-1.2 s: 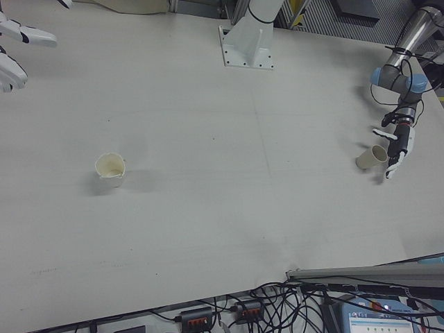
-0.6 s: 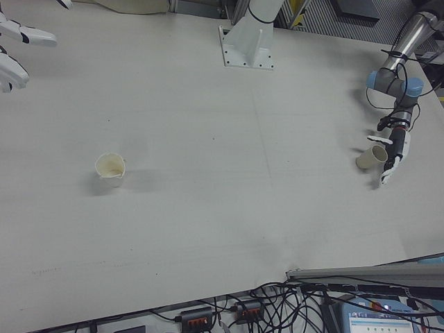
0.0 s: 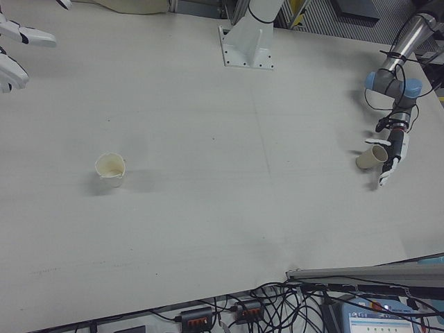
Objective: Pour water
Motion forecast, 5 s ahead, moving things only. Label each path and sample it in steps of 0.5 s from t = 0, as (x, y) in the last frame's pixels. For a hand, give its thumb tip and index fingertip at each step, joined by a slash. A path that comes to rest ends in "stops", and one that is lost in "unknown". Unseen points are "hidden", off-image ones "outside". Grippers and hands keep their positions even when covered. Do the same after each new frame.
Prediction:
beige paper cup: (372, 157) (372, 157) (372, 157) (372, 157) (372, 156) (373, 155) (373, 154) (377, 152) (383, 150) (388, 147) (392, 147)
left robot hand: (69, 8)/(55, 42) (68, 7)/(53, 41) (67, 6)/(52, 40) (67, 6)/(52, 40) (65, 6)/(48, 41) (62, 8)/(43, 43) (58, 9)/(38, 46) (63, 49)/(45, 87) (69, 100)/(56, 140) (76, 151)/(67, 192) (96, 153)/(88, 198)
right robot hand: (366, 141)/(380, 178) (364, 142)/(376, 174) (363, 143)/(374, 169) (362, 144)/(375, 165) (363, 145)/(376, 163) (364, 145)/(377, 163) (366, 145)/(378, 162) (371, 143)/(383, 160) (377, 141)/(389, 159) (384, 138)/(395, 157) (388, 138)/(401, 156)

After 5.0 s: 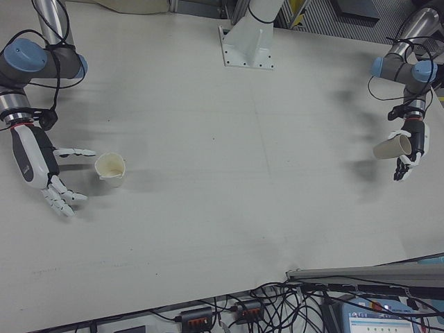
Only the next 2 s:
beige paper cup: (392, 147) (394, 147) (392, 147) (387, 147) (382, 146)
crumpled white paper cup: (110, 170) (110, 170) (117, 159) (127, 141) (138, 123)
left robot hand: (95, 153)/(87, 198) (109, 153)/(109, 191) (118, 144)/(124, 178) (125, 130)/(135, 161) (132, 115)/(146, 145)
right robot hand: (388, 138)/(400, 156) (390, 138)/(403, 156) (387, 138)/(401, 156) (381, 137)/(394, 156) (375, 137)/(388, 156)

